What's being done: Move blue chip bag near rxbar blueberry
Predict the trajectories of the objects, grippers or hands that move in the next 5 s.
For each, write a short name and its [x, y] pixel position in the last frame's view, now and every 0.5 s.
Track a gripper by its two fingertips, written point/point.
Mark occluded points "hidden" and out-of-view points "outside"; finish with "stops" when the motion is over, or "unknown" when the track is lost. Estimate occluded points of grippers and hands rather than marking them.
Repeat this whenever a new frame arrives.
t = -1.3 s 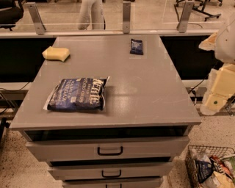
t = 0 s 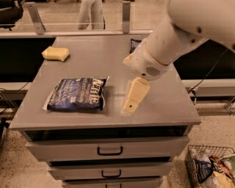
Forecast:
blue chip bag: [77, 94] [77, 94] [77, 94] [76, 95] [84, 85] [94, 72] [99, 64] [105, 55] [126, 35] [147, 28] [159, 26]
robot gripper with yellow fingers: [126, 113]/[124, 61] [109, 113]/[109, 67] [93, 112]/[94, 73] [82, 110]/[84, 80] [91, 93]/[92, 77] [102, 76]/[103, 69] [106, 68]/[107, 61] [111, 60]/[112, 53] [131, 39]/[132, 32] [152, 31]/[152, 25] [163, 30]/[163, 24]

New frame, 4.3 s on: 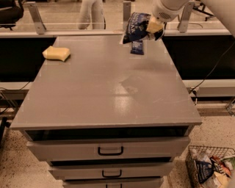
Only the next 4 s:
blue chip bag: [143, 28] [155, 27] [158, 29] [156, 33] [155, 37] [151, 40] [152, 42] stops
robot gripper with yellow fingers: [148, 31]/[149, 25] [159, 30]/[159, 25] [162, 32]/[162, 27] [161, 36]/[161, 31] [159, 40]/[159, 35] [154, 45]/[154, 37] [148, 53]/[149, 34] [151, 46]/[154, 28] [159, 37]/[162, 22]

